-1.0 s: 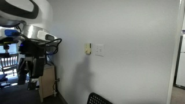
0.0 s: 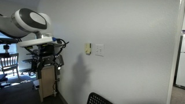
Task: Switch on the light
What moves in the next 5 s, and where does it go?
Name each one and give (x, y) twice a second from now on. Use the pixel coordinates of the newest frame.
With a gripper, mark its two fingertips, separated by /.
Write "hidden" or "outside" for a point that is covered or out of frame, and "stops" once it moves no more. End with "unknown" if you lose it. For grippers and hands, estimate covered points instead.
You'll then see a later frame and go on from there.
black two-finger gripper: (59, 75)/(40, 79) (65, 68)/(49, 73) (72, 62)/(59, 68) (81, 58)/(71, 65) (86, 56)/(79, 63) (89, 55)/(82, 62) (93, 54)/(86, 61) (94, 53)/(89, 60) (96, 52)/(91, 59) (98, 50)/(94, 58) (98, 51)/(93, 59)

